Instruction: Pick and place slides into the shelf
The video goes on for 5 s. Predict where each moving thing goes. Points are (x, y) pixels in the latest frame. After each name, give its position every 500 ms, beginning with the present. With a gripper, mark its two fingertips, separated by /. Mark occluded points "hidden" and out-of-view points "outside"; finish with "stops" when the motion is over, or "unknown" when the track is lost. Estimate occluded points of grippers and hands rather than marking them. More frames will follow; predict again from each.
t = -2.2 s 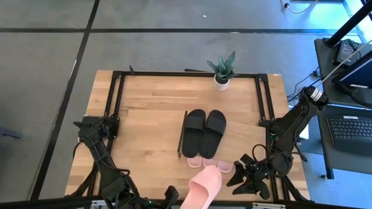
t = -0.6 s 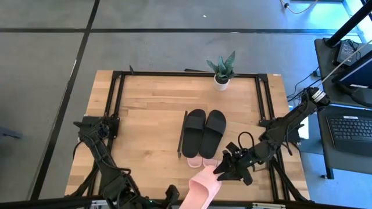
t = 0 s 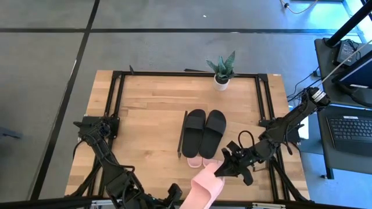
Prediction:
pink slide: (202, 191) (202, 190) (199, 187) (198, 185) (197, 184) (198, 186) (195, 187) (187, 188) (190, 191) (194, 190) (196, 188)
robot's left gripper: outside outside outside (179, 204)/(179, 204) (178, 201)/(178, 201) (178, 201)/(178, 201) (176, 202)/(176, 202) (174, 206)/(174, 206) outside outside outside
robot's right gripper: (216, 177)/(215, 176) (215, 176)/(215, 176) (217, 177)/(217, 177) (217, 177)/(217, 177) (217, 178)/(216, 176) (217, 179)/(216, 177) (221, 184)/(220, 183) (221, 184)/(221, 182) (216, 177)/(217, 176) stops

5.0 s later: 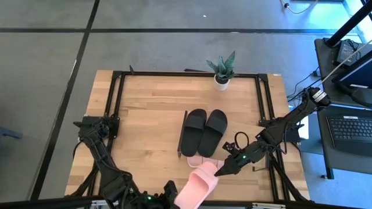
pink slide: (196, 188) (200, 185) (201, 183) (206, 187) (219, 198) (224, 203) (227, 200) (231, 194) (233, 192) stops
robot's left gripper: outside (183, 206)/(183, 206) (183, 205)/(183, 205) (181, 208)/outside outside outside outside outside stops
robot's right gripper: (215, 176)/(216, 175) (215, 177)/(214, 176) (215, 176)/(214, 176) (217, 179)/(217, 179) (228, 194)/(227, 193) (231, 208)/(231, 207) (234, 202)/(234, 202) (237, 191)/(237, 191) (242, 187)/(242, 186) (242, 187)/(243, 185) (241, 190)/(243, 182)

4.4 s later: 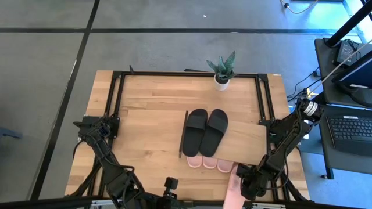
robot's left gripper: outside (186, 208)/outside (186, 208)/outside (186, 208)/outside (185, 208)/outside outside (185, 208)/outside outside outside outside outside
robot's right gripper: (242, 186)/(243, 185) (241, 189)/(243, 183) (241, 189)/(243, 181) (242, 186)/(245, 176) (241, 187)/(244, 178) (237, 191)/(240, 182) (234, 206)/(234, 197) (230, 190)/(229, 180) (229, 188)/(228, 179) (227, 186)/(227, 177) (228, 185)/(228, 176)

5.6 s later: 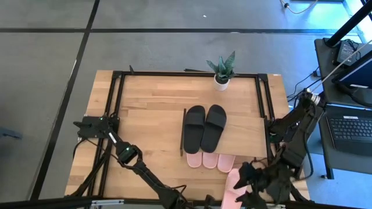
robot's left gripper: outside outside outside outside outside outside outside outside (166, 195)/(163, 201) (155, 173)/(152, 178) (155, 172)/(152, 177)
robot's right gripper: (236, 200)/(234, 189) outside outside outside outside outside outside outside outside outside outside

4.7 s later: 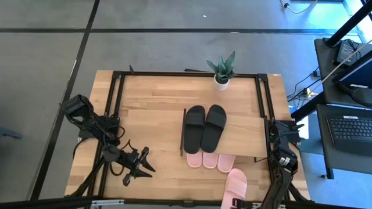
pink slide: (234, 192) (235, 189) (237, 187) (238, 183) (240, 178) (241, 174) (242, 171) (244, 168) (244, 167) (246, 165) (248, 163)
robot's right gripper: outside outside outside outside (236, 201)/(236, 201) (236, 197)/(236, 197) (235, 196)/(235, 196) (237, 189)/(237, 189) (237, 188)/(237, 188) (243, 190)/(243, 190) (245, 184)/(245, 184)

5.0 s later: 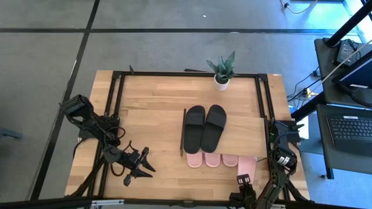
pink slide: (248, 163) (248, 163) (248, 163) (248, 163) (248, 163) (248, 163) (248, 163) (248, 163) (247, 160) (247, 157) (247, 152)
robot's right gripper: (245, 184)/(245, 184) (244, 185)/(244, 185) (244, 186)/(244, 184) (244, 188)/(243, 182) (245, 192)/(244, 184) (243, 203)/(247, 194) (243, 199)/(248, 193) (245, 193)/(251, 188) (248, 183)/(254, 179) (250, 178)/(257, 174) (251, 175)/(257, 171)

